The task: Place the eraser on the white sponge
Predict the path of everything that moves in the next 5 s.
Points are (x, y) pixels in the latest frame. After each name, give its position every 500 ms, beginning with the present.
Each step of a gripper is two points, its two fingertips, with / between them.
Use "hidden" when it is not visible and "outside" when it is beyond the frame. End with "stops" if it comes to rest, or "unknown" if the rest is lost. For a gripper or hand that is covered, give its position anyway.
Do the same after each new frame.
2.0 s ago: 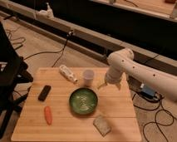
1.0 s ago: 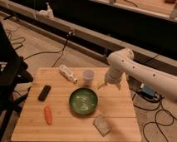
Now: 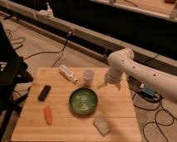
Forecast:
black eraser: (45, 93) (45, 93) (45, 93) (45, 93) (45, 93) (45, 93) (45, 93) (45, 93) (45, 93) (45, 93) (48, 91)
robot's right gripper: (101, 89)/(119, 89) (94, 89)/(113, 89) (74, 90)/(92, 87) (73, 90)/(91, 87) (61, 86)/(80, 81) (46, 88)/(65, 81) (33, 91)/(52, 85) (34, 91)/(53, 84) (36, 92)/(54, 88) (37, 94)/(54, 92) (43, 94)/(51, 93)

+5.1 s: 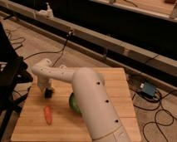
black eraser: (48, 91) (46, 87) (54, 87) (65, 91) (74, 94) (83, 99) (93, 110) (96, 118) (98, 121) (101, 122) (103, 123)
robot's right gripper: (45, 93)/(50, 92) (48, 88)/(49, 87) (54, 86)/(55, 86) (70, 91)/(72, 91) (73, 93)/(74, 92) (83, 96)/(84, 96) (94, 109)/(95, 109) (97, 119)/(99, 118) (98, 119)/(99, 118) (98, 122)/(106, 121) (96, 122)/(115, 122)

